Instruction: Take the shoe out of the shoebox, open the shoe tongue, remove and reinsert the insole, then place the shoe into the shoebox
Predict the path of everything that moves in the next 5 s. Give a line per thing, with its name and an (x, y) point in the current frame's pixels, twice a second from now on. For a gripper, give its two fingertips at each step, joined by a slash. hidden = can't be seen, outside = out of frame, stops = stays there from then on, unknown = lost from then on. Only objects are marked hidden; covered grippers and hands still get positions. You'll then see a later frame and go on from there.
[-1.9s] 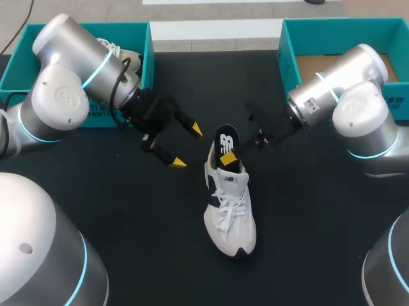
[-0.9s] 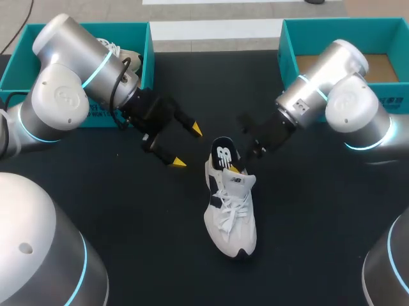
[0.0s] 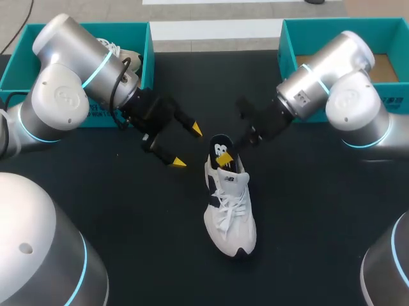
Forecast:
robot's left gripper: (198, 140)/(184, 167) (198, 140)/(184, 167) (198, 140)/(184, 167) (198, 140)/(184, 167) (198, 140)/(184, 167) (198, 140)/(184, 167) (198, 140)/(184, 167) (198, 140)/(184, 167) (198, 140)/(184, 167) (198, 140)/(184, 167) (175, 133)/(160, 161)
robot's right gripper: (219, 166)/(220, 163) (222, 173)/(222, 172) (219, 174)/(220, 172) (217, 166)/(218, 161) (219, 161)/(220, 159) (221, 169)/(222, 168) (215, 155)/(219, 149) (220, 134)/(226, 122) (240, 124)/(247, 118) (246, 123)/(246, 123) (248, 128)/(248, 128)

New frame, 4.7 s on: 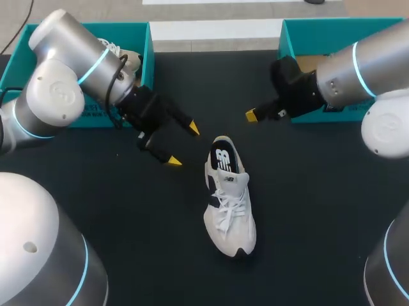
robot's left gripper: (195, 139)/(180, 166) (161, 127)/(147, 155) (138, 113)/(124, 140) (127, 104)/(114, 132) stops
robot's right gripper: (248, 120)/(248, 120) (246, 134)/(246, 134) (246, 152)/(246, 152) (251, 157)/(251, 157) (248, 154)/(248, 154) (236, 160)/(236, 160) (227, 173)/(227, 173) (227, 179)/(227, 179) (220, 164)/(220, 164) (221, 168)/(221, 168) (220, 154)/(220, 154)

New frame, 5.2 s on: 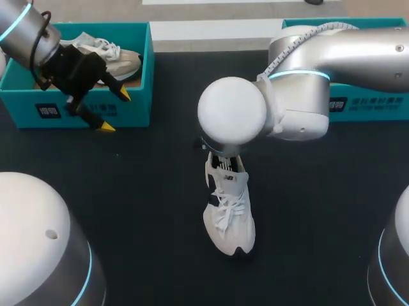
robot's right gripper: (222, 149)/(222, 149) (222, 161)/(222, 161) (221, 162)/(221, 162) (233, 158)/(233, 158) (230, 166)/(230, 166) (227, 173)/(227, 173) (221, 161)/(221, 161) (224, 167)/(224, 167) (229, 178)/(229, 178) (228, 179)/(228, 179) (222, 160)/(222, 160)

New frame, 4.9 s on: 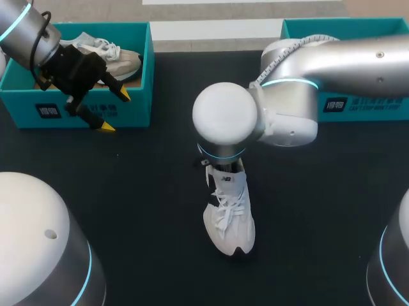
robot's right gripper: (220, 162)/(220, 162) (224, 168)/(224, 168) (223, 182)/(223, 182) (222, 178)/(222, 178) (226, 168)/(226, 168) (231, 169)/(231, 169) (232, 174)/(232, 174) (229, 179)/(239, 178) (212, 185)/(246, 182) (208, 192)/(243, 188) (213, 196)/(250, 192)

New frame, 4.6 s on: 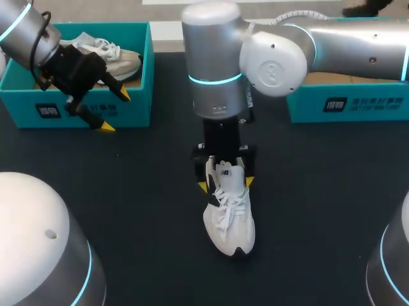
robot's right gripper: (208, 192)/(244, 189) (215, 198)/(252, 193) (222, 195)/(244, 193) (223, 192)/(233, 191) (222, 180)/(229, 178) (226, 174)/(238, 171) (229, 173)/(241, 171) (231, 169)/(240, 167) (230, 182)/(238, 181) (223, 180)/(231, 179) (224, 167)/(235, 164)

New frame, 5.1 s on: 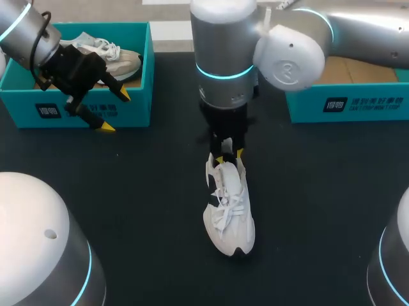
white sneaker: (228, 198) (228, 198) (228, 198) (228, 198) (228, 197) (228, 196) (232, 177) (254, 129) (252, 126) (280, 95) (309, 64)
black insole with white logo: (228, 198) (228, 198) (228, 198) (228, 198) (228, 197) (228, 196) (232, 177) hidden hidden hidden hidden
robot's right gripper: (221, 164)/(234, 159) (218, 157)/(229, 145) (218, 166)/(228, 133) (217, 152)/(217, 121) (223, 157)/(219, 129) (227, 152)/(226, 144) (220, 132)/(219, 128) (234, 83)/(234, 79) (236, 74)/(236, 70) (251, 53)/(249, 49) (285, 19)/(284, 16)

